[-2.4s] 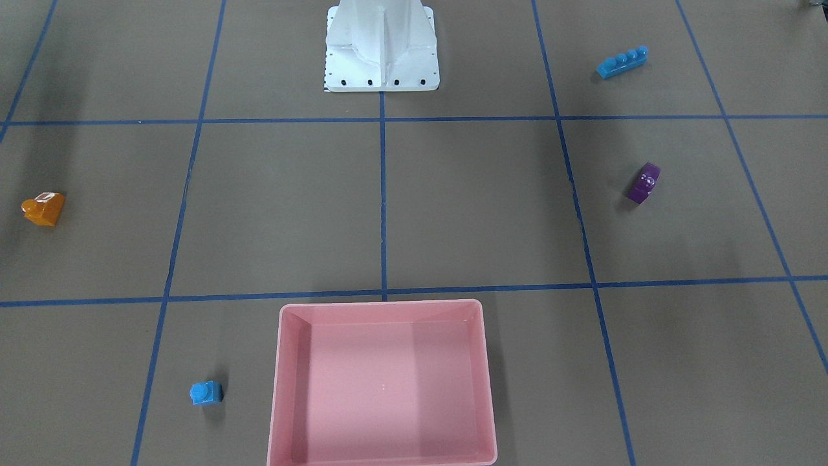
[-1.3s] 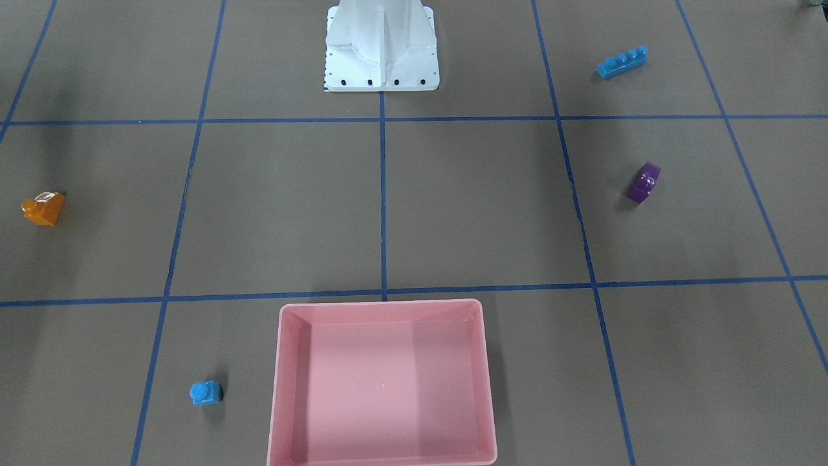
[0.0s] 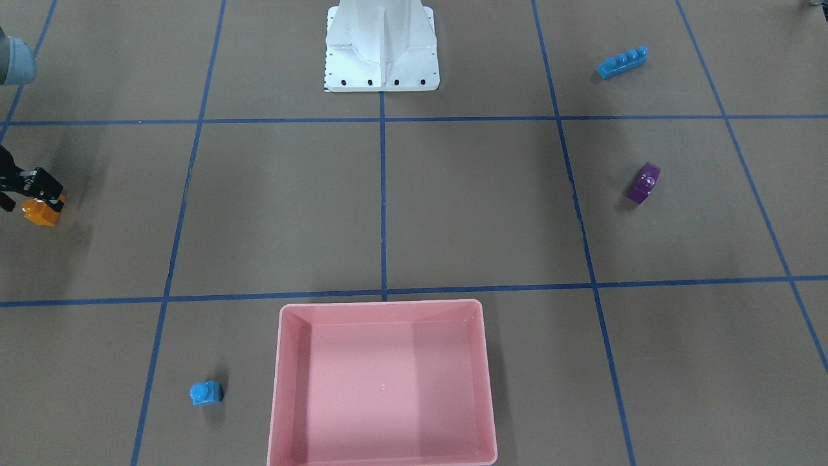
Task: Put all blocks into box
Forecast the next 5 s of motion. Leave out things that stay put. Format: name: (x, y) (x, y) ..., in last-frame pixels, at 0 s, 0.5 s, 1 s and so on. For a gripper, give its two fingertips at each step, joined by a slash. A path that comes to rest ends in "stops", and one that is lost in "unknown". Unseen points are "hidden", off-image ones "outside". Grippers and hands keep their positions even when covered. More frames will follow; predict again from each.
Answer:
orange block: (43, 208) (49, 208) (78, 224) (163, 280) (247, 335) (312, 366) (350, 365) (360, 364) stops
robot's left gripper: outside outside outside outside outside outside outside outside (764, 167)/(718, 146) (704, 180)/(660, 161) (675, 183)/(635, 162)
robot's right gripper: (59, 211)/(13, 211) (49, 212)/(29, 212) (71, 217)/(54, 218) (133, 263)/(115, 264) (238, 337)/(217, 333) (350, 369)/(328, 365) (382, 371)/(338, 363) (339, 376)/(277, 370) (197, 358)/(129, 363) (134, 342)/(66, 351) (127, 338)/(60, 347)

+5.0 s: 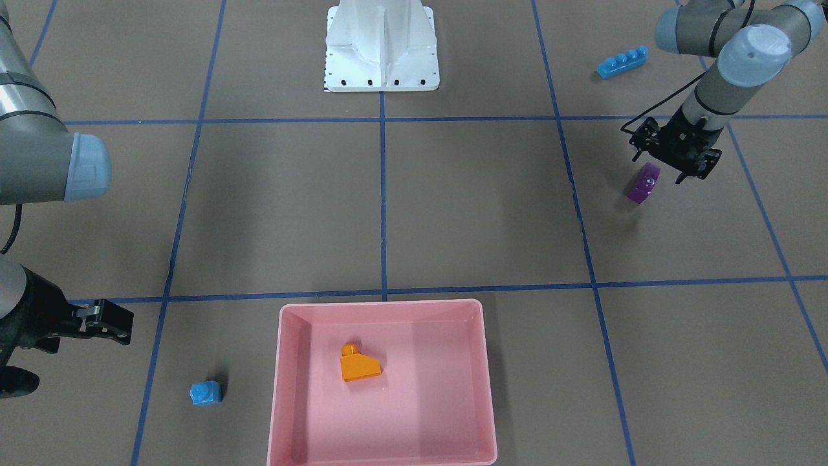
purple block: (643, 183) (639, 182) (635, 182) (614, 193) (569, 220) (523, 277) (477, 334) (449, 366) stops
small blue block: (206, 392) (206, 392) (206, 392) (206, 392) (206, 392) (206, 392) (206, 392) (206, 392) (206, 392) (208, 395) (221, 415)
robot's left gripper: (675, 183)/(635, 162) (664, 195)/(628, 176) (650, 190)/(635, 183) (630, 189)/(613, 182) (577, 222)/(557, 218) (492, 307)/(470, 309) (484, 355)/(460, 361) (517, 330)/(458, 336) (570, 299)/(513, 295) (571, 294)/(514, 291) (575, 292)/(519, 289)
robot's right gripper: (127, 338)/(60, 347) (126, 339)/(60, 346) (126, 339)/(61, 346) (141, 339)/(76, 349) (158, 352)/(95, 364) (162, 365)/(100, 378) (175, 360)/(114, 374) (192, 363)/(135, 378) (224, 382)/(170, 394) (226, 385)/(187, 392) (194, 413)/(173, 415)

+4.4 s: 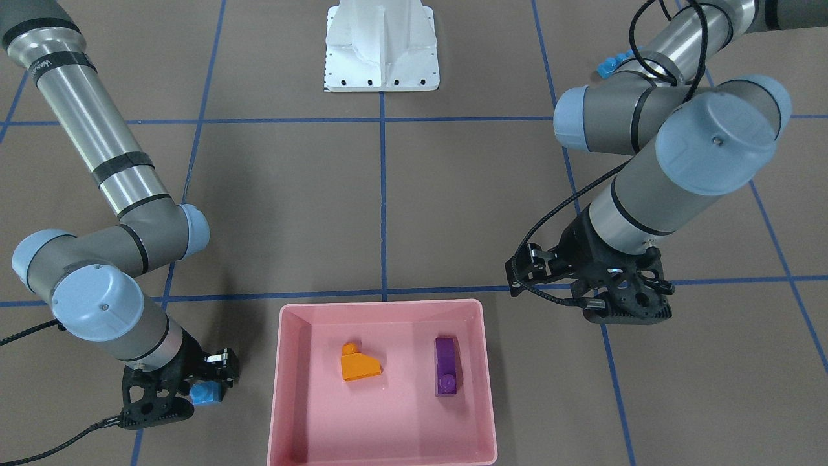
small blue block: (206, 392) (219, 412) (233, 432) (345, 388) hidden hidden hidden (409, 337) stops
robot's left gripper: (571, 294)/(514, 291) (573, 293)/(517, 290) (612, 258)/(560, 254) (653, 207)/(605, 197) (655, 201)/(607, 191) (661, 194)/(613, 184) (689, 159)/(642, 148) (688, 128)/(644, 115) (671, 103)/(633, 85) (650, 88)/(618, 68) (641, 74)/(612, 52)
robot's right gripper: (229, 383)/(186, 392) (195, 408)/(174, 411) (248, 428)/(225, 427) (361, 388)/(339, 386) (437, 342)/(416, 340) (457, 335)/(406, 330) (419, 328)/(355, 324) (284, 277)/(220, 281) (140, 194)/(70, 200) (52, 127)/outside (32, 114)/outside

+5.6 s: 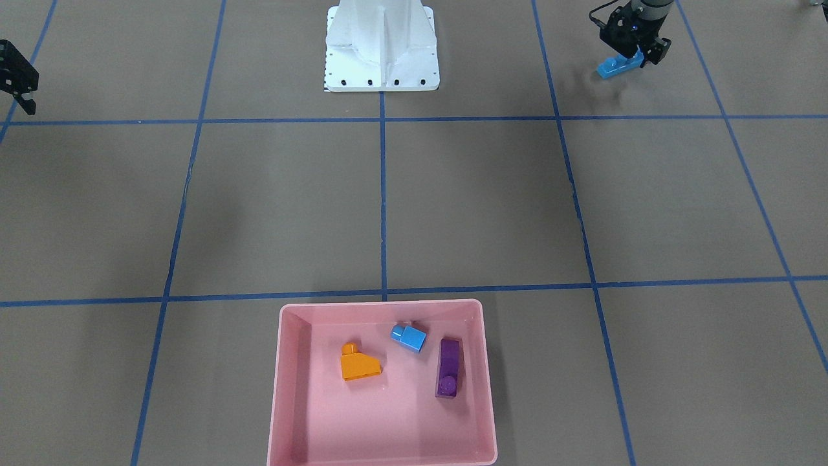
long blue block: (622, 62) (621, 63) (616, 64) (603, 68) (590, 72) (548, 93) (490, 139) (430, 222) (414, 292) (400, 351) (400, 351)
robot's left gripper: (640, 68)/(613, 48) (641, 70)/(615, 51) (636, 71)/(617, 56) (625, 67)/(615, 59) (601, 68)/(588, 62) (549, 89)/(534, 84) (495, 130)/(476, 127) (431, 208)/(409, 208) (402, 289)/(379, 293) (397, 328)/(374, 334) (410, 313)/(351, 324)
robot's right gripper: (31, 113)/outside (36, 111)/outside (39, 111)/outside (38, 111)/outside (28, 111)/outside (4, 113)/outside outside outside outside outside outside

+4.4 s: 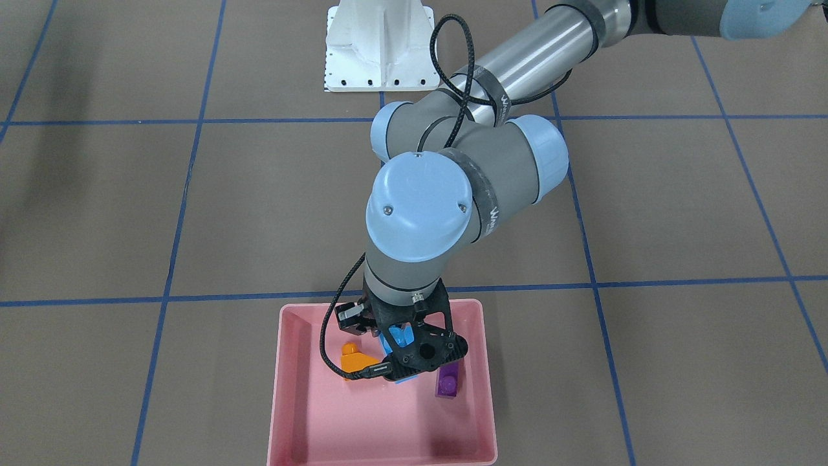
orange block: (358, 361) (351, 366) (343, 371) (336, 375) stops
robot's left gripper: (397, 325)/(375, 331) (406, 320)/(353, 331) (453, 272)/(390, 272) (566, 242)/(509, 230) (584, 227)/(527, 214) (583, 223)/(526, 209) (595, 217)/(538, 204) (689, 212)/(629, 201) outside/(762, 196) outside outside
robot's right gripper: outside outside outside outside outside outside outside outside outside outside (63, 300)/(36, 303)

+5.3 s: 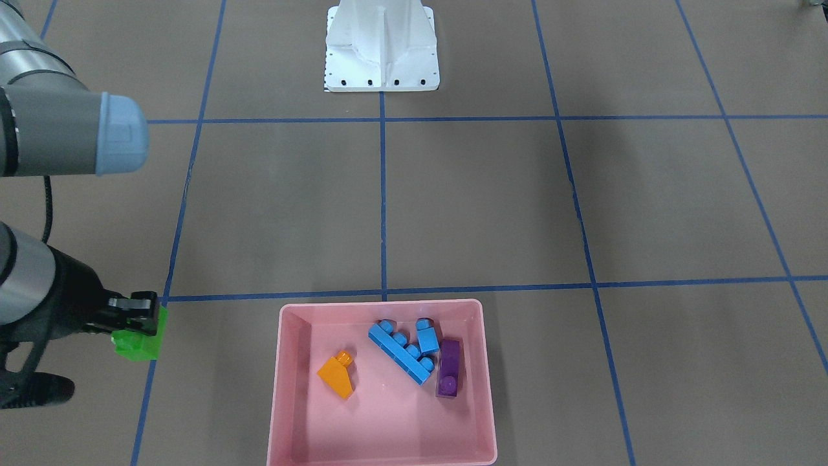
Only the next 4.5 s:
green block: (140, 334) (258, 386) (329, 377) (356, 373) (370, 375) (384, 378) stops
robot's right gripper: (150, 327)/(123, 329) (268, 380)/(243, 382) (349, 371)/(325, 375) (374, 364)/(316, 371) (333, 378)/(267, 385) (169, 343)/(95, 357) outside outside outside outside

